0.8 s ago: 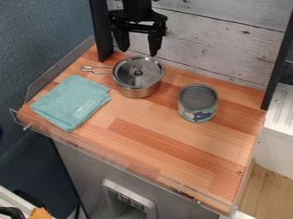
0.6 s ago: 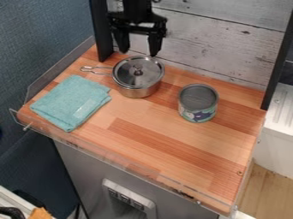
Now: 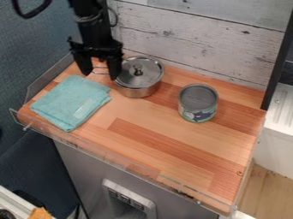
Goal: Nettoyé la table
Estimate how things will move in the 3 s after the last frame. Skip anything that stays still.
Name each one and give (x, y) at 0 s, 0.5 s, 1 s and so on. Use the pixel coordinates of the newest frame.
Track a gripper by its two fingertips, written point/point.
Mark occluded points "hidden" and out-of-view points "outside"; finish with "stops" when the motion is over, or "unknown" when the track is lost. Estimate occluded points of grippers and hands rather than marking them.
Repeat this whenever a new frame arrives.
teal folded cloth: (71, 102) (76, 105) (98, 118) (121, 132) (145, 143) (169, 150) (184, 154)
black robot gripper: (87, 75)/(113, 80) (66, 91)/(91, 98) (86, 111)/(113, 119) (106, 130)/(135, 139) (127, 144)/(159, 154) (152, 148)/(186, 158) (167, 151)/(202, 160)

